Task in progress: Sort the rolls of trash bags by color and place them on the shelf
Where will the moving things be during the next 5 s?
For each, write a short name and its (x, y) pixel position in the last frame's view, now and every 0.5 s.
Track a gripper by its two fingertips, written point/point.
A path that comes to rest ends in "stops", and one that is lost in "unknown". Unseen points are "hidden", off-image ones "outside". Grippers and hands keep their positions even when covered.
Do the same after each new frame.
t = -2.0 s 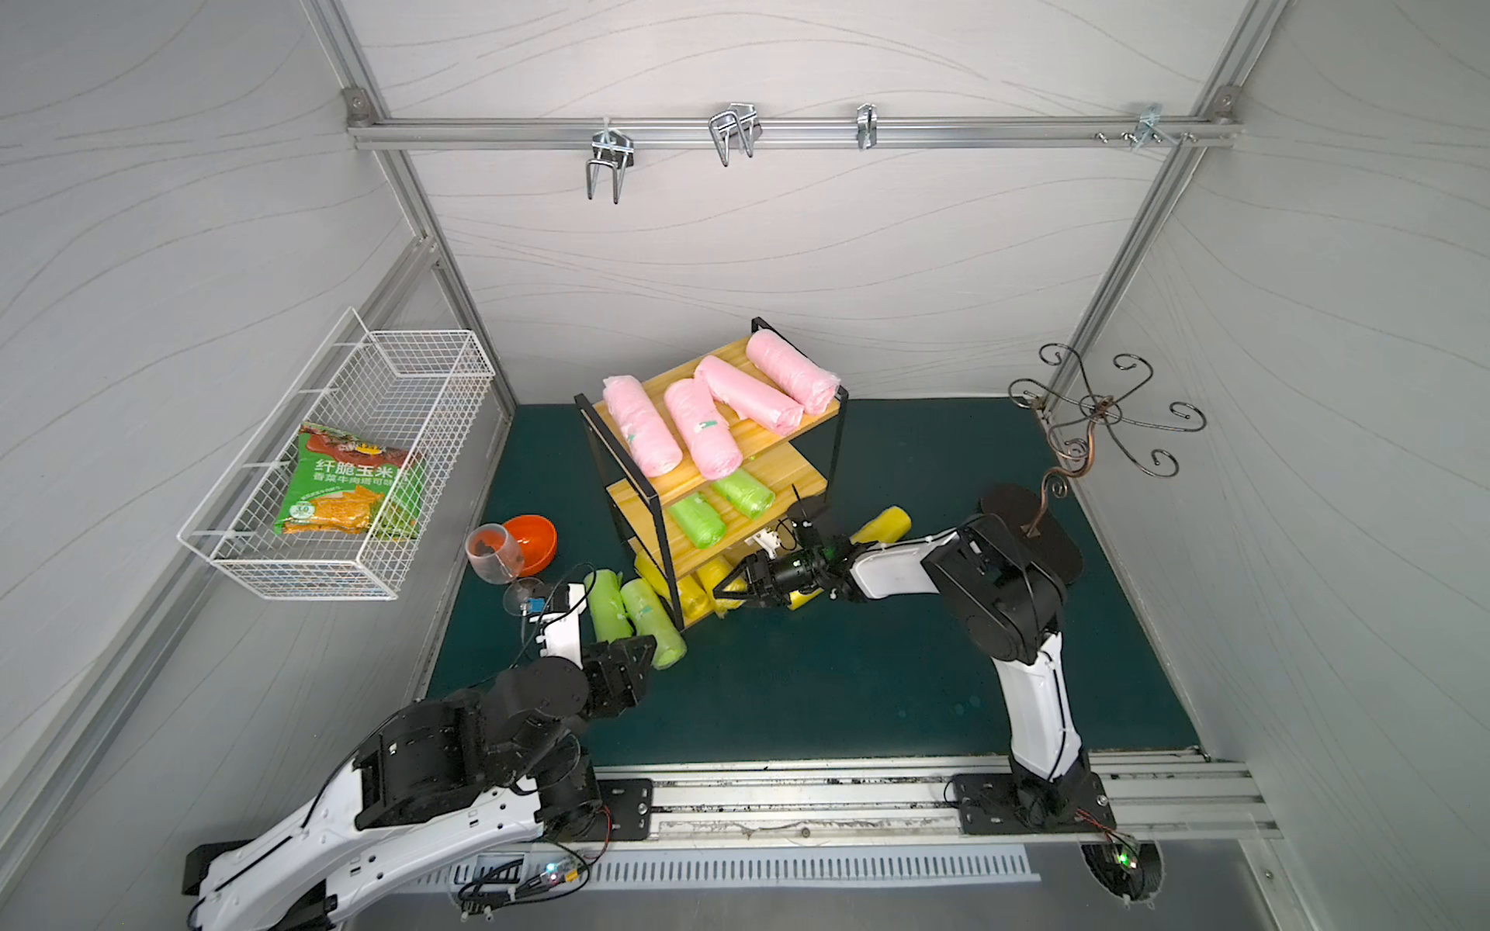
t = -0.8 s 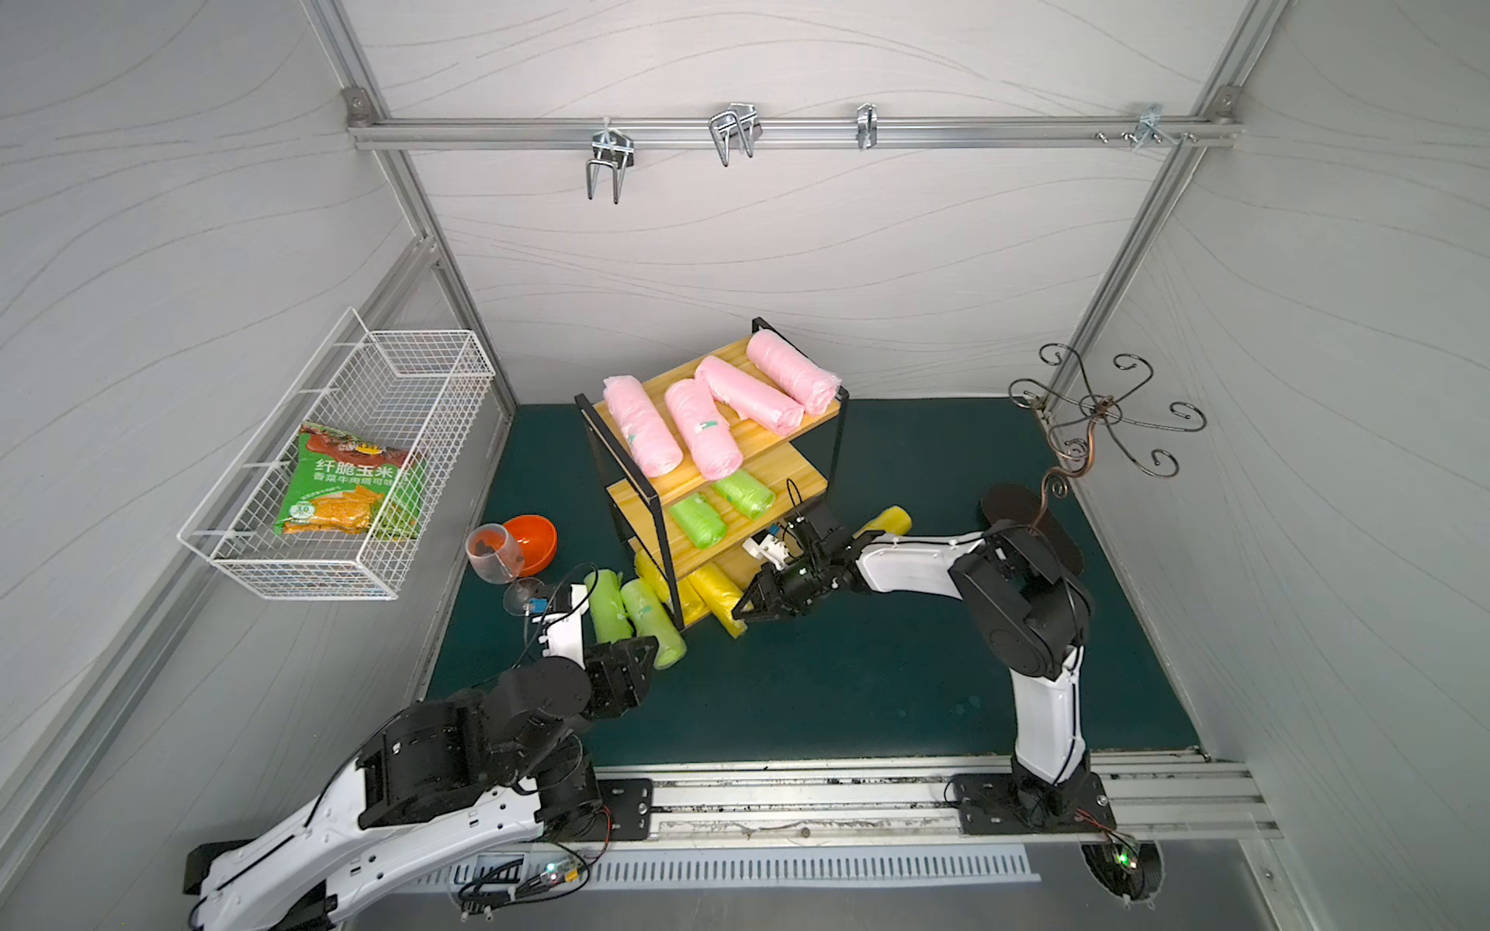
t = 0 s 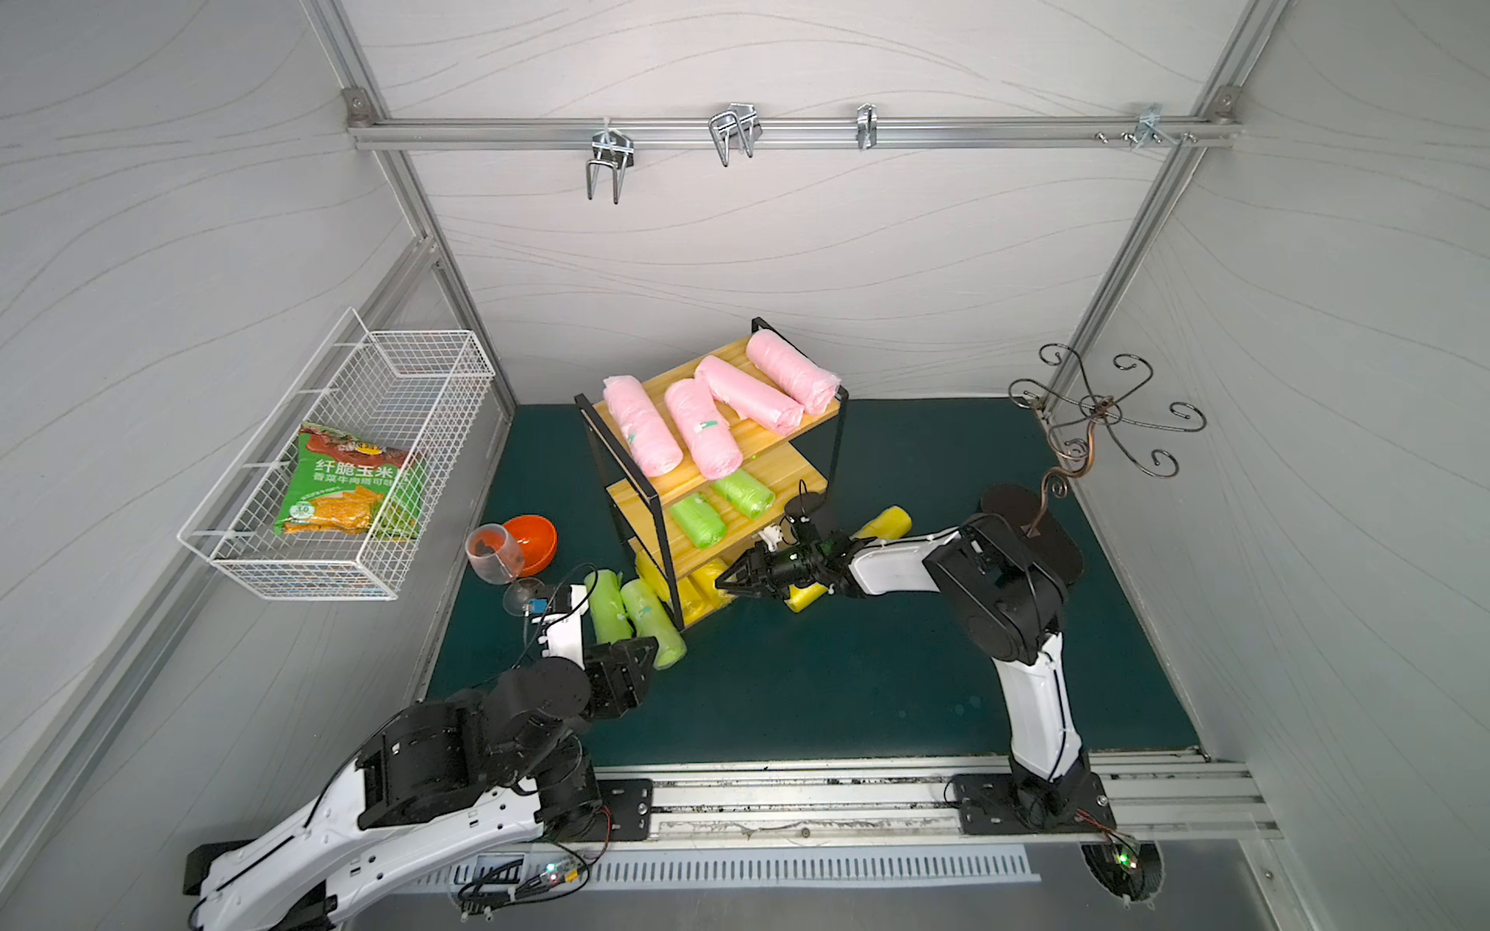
yellow trash bag roll: (822, 582) (822, 582) (822, 582) (820, 581) (818, 580) hidden hidden hidden hidden hidden (834, 554)
robot's left gripper: (616, 646)/(660, 642) (605, 653)/(657, 644) (608, 675)/(667, 659) (629, 679)/(689, 665) (634, 673)/(691, 661) (632, 671)/(688, 660) (631, 673)/(686, 662) stops
robot's right gripper: (717, 582)/(723, 587) (724, 590)/(740, 598) (765, 640)/(786, 637) (844, 585)/(881, 596) (803, 581)/(837, 593) (780, 592)/(815, 605) (784, 584)/(821, 597) (786, 582)/(822, 600) (781, 568)/(815, 588) (792, 582)/(812, 595) (845, 627)/(846, 628)

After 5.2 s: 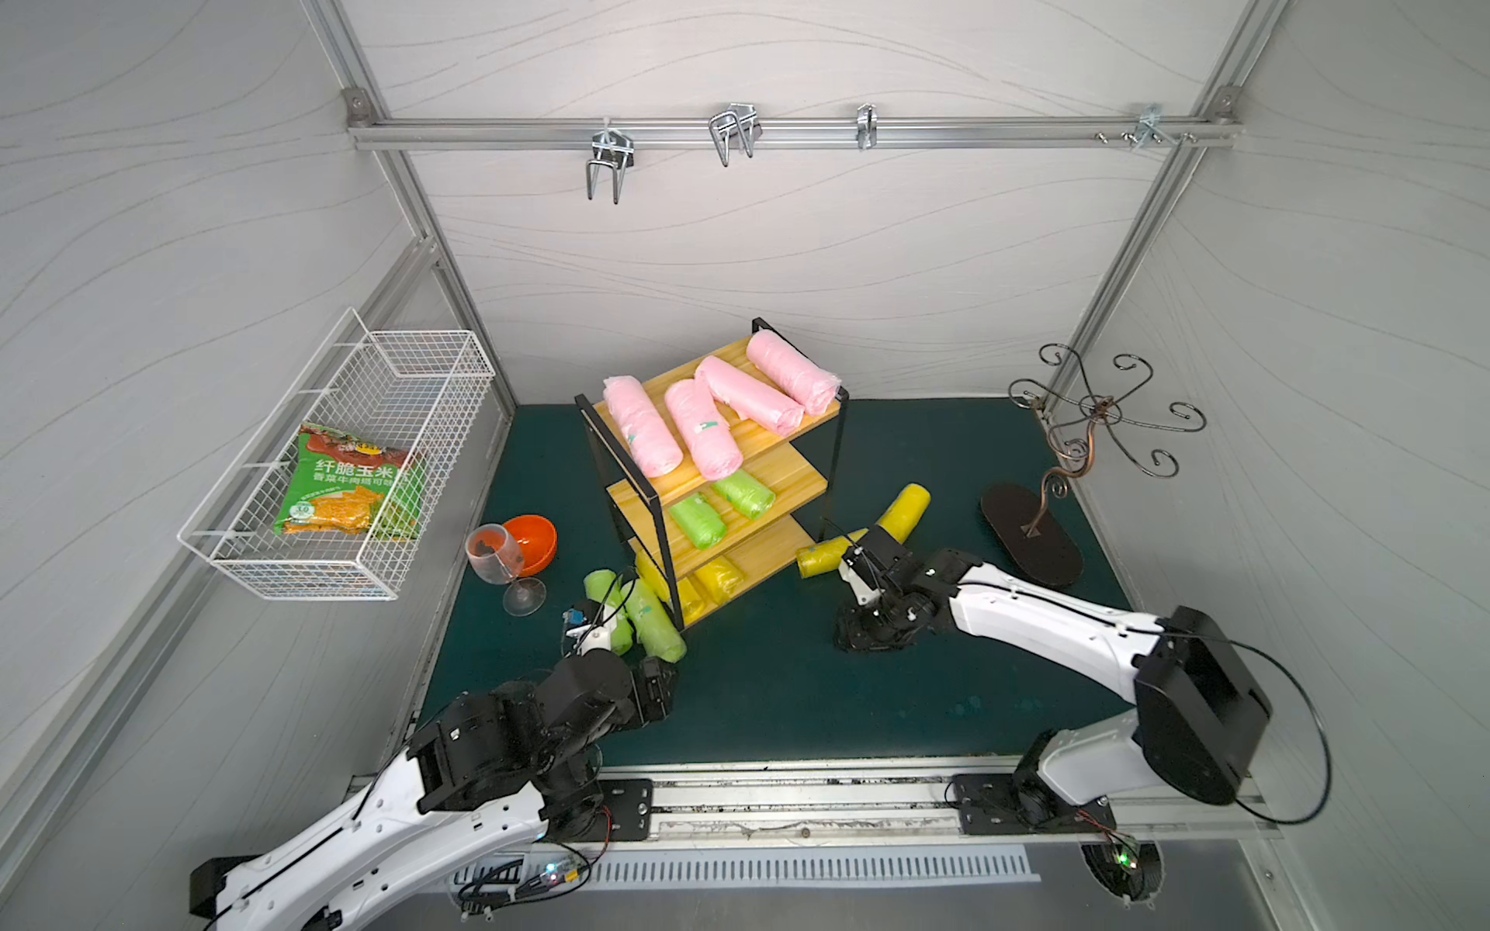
yellow trash bag roll: (834, 554) (834, 554) (834, 554) (834, 554) (834, 552) (843, 547) hidden (802, 592) (765, 586) (751, 576) (743, 573)
robot's right gripper: (836, 642)/(860, 641) (813, 564)/(850, 586) (808, 541)/(836, 573) (812, 547)/(837, 580) (808, 547)/(831, 577) (828, 569)/(847, 588) (859, 585)/(876, 590) (809, 628)/(822, 620) (760, 617)/(770, 611) (758, 601)/(766, 600) (746, 592)/(752, 594)

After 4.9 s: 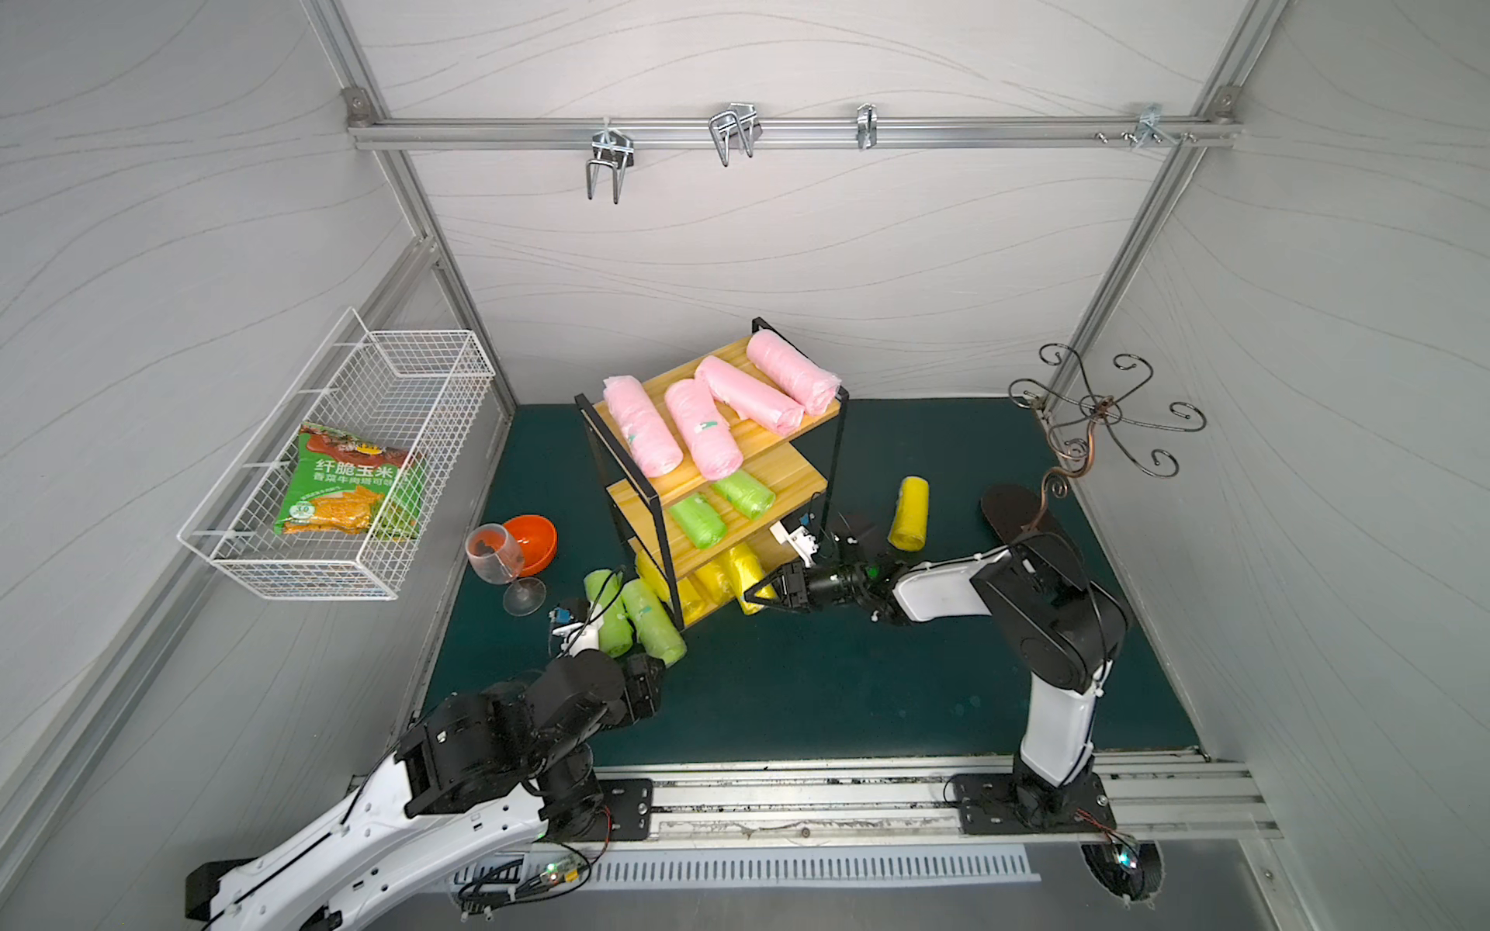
yellow trash bag roll: (743, 575) (744, 561) (745, 548) stops
robot's right gripper: (747, 596)/(753, 598) (742, 571)/(750, 575) (748, 565)/(760, 569) (734, 572)/(746, 574) (734, 575)/(749, 576) (732, 571)/(761, 571) (764, 589)/(796, 589) (838, 545)/(874, 551) (893, 538)/(932, 555) (902, 524)/(940, 540) (897, 518)/(930, 532)

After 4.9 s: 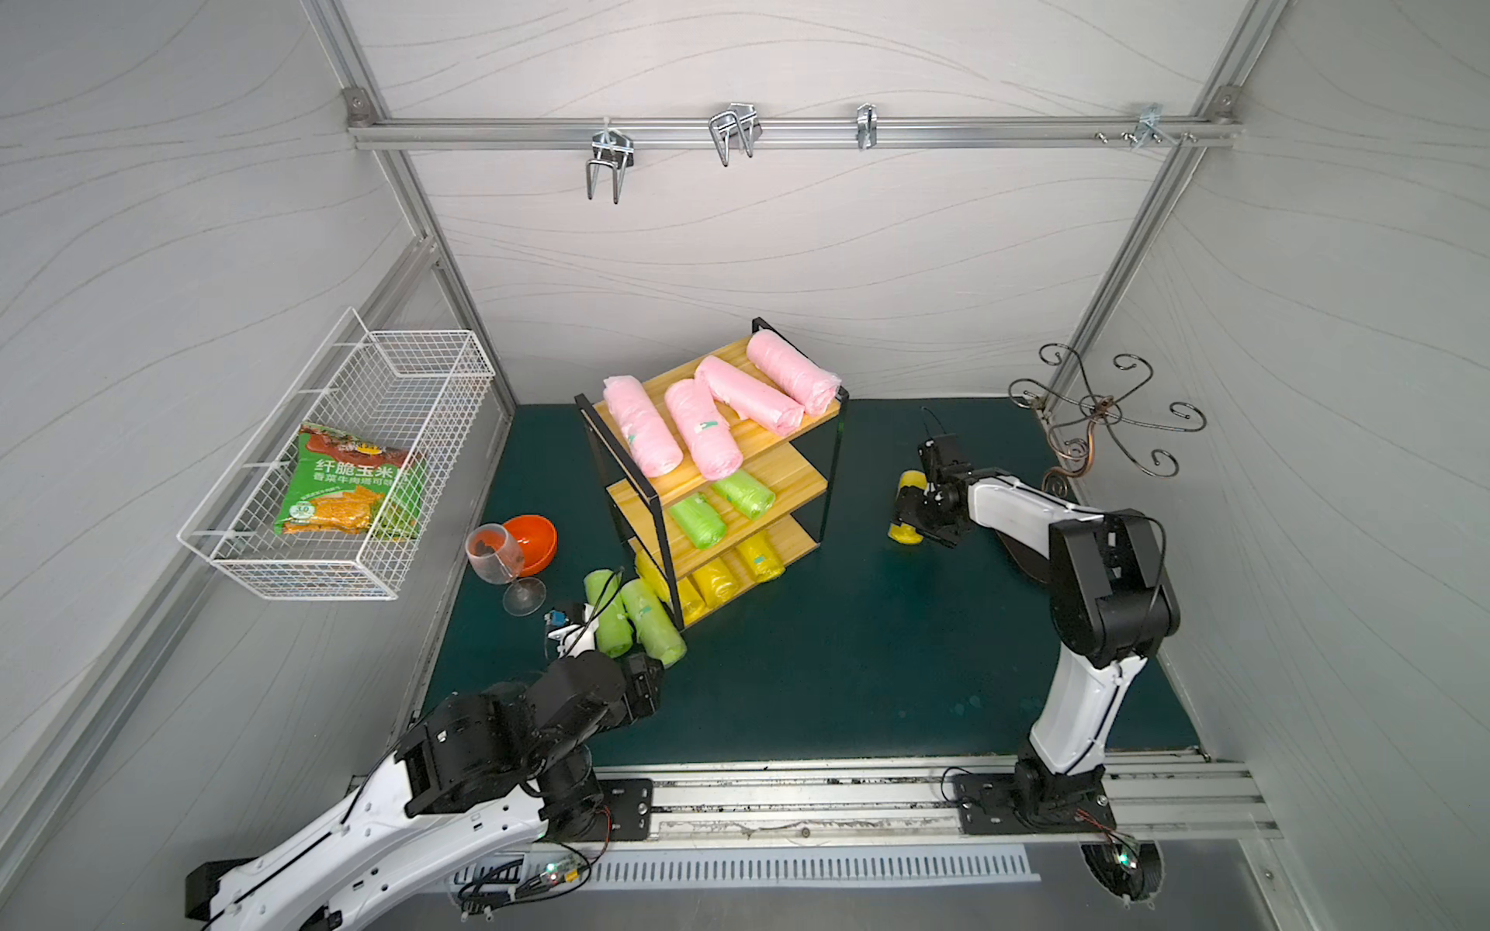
yellow trash bag roll: (908, 507) (908, 500) (911, 502) (914, 503) (915, 503) (900, 526) (859, 573) (814, 603) (808, 581) (801, 559) (785, 553)
robot's right gripper: (898, 517)/(933, 532) (901, 525)/(921, 533) (893, 525)/(928, 535) (899, 506)/(931, 514) (905, 517)/(924, 521) (907, 526)/(920, 529) (858, 592)/(871, 592) (812, 630)/(825, 628) (807, 593)/(820, 590) (799, 578)/(813, 576) (786, 569)/(798, 568)

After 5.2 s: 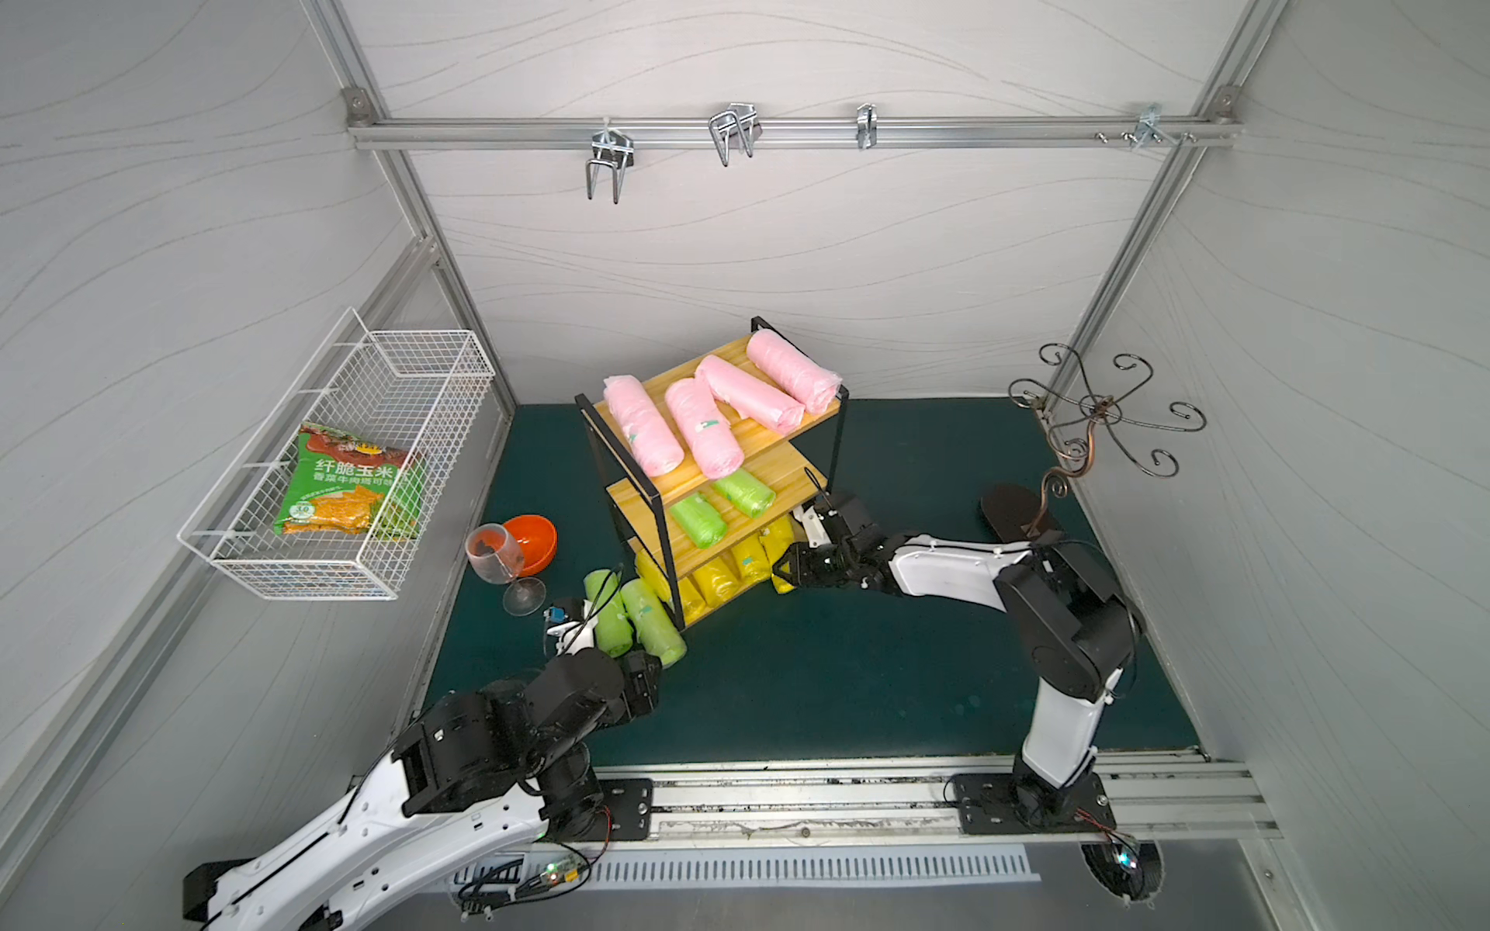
robot's right gripper: (776, 568)/(788, 569) (766, 563)/(777, 564) (761, 557)/(776, 559) (767, 565)/(795, 567) (779, 580)/(812, 580) (788, 601)/(819, 601) (778, 619)/(806, 616) (793, 631)/(823, 625) (822, 640)/(822, 640) (806, 593)/(806, 593) (804, 576)/(804, 576)

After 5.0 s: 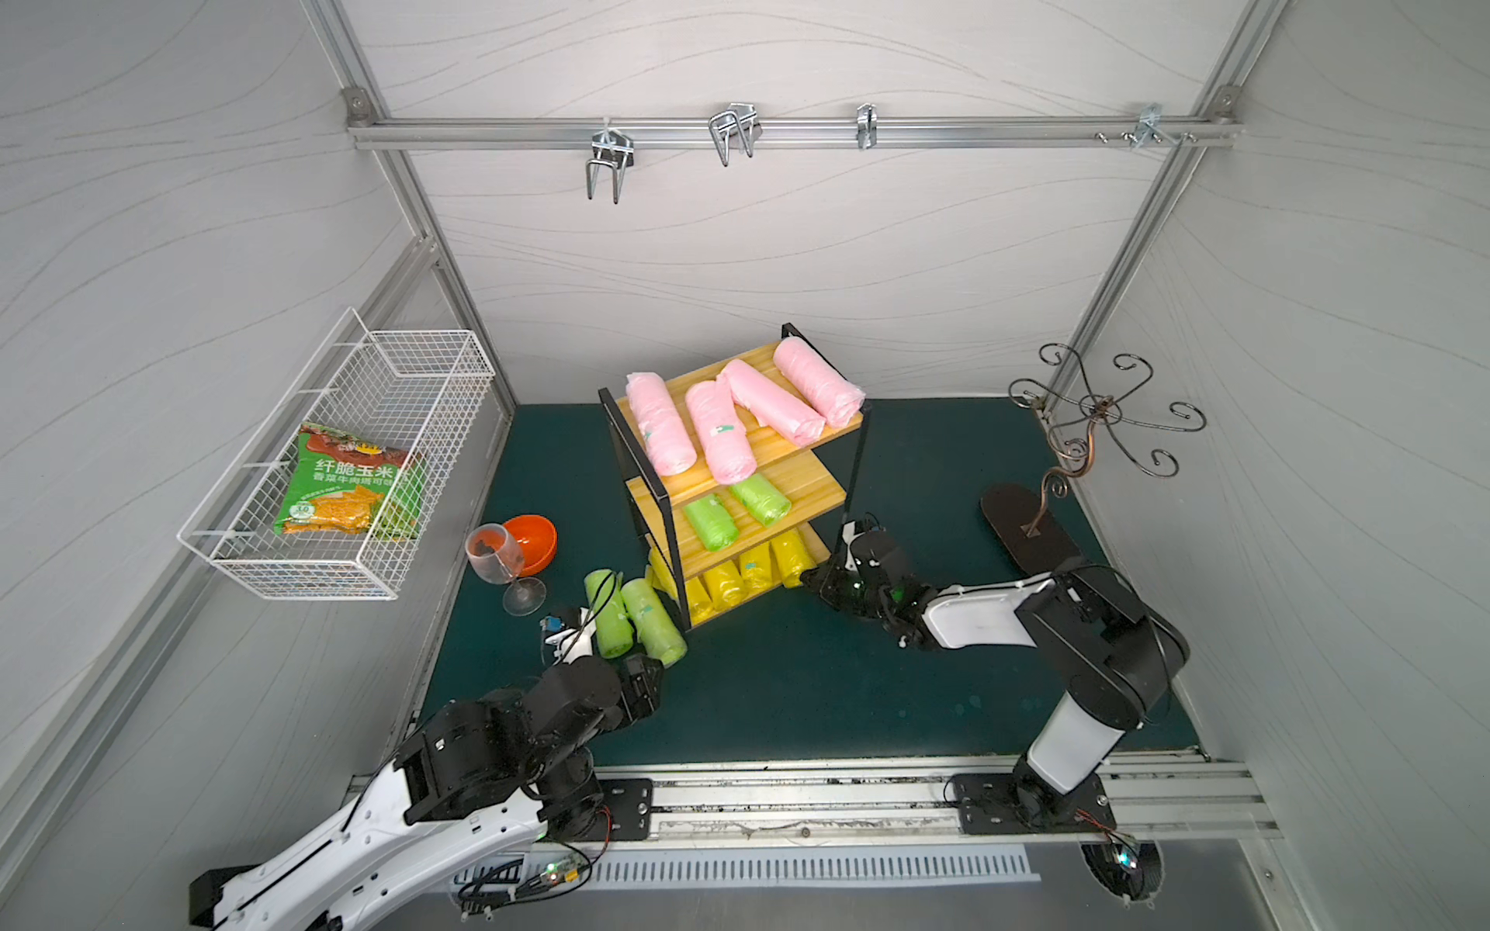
robot's left gripper: (611, 683)/(664, 665) (610, 683)/(665, 666) (611, 684)/(667, 666) (620, 695)/(675, 667) (634, 653)/(675, 625) (634, 621)/(661, 601) (626, 609)/(651, 589) (626, 590)/(648, 574) (626, 597)/(649, 583) (621, 602)/(646, 590) (615, 617)/(653, 600)
robot's right gripper: (804, 576)/(804, 576) (798, 561)/(798, 561) (803, 569)/(809, 573) (841, 561)/(857, 565) (875, 570)/(894, 572) (879, 583)/(899, 583) (878, 588)/(899, 589) (866, 598)/(887, 597) stops

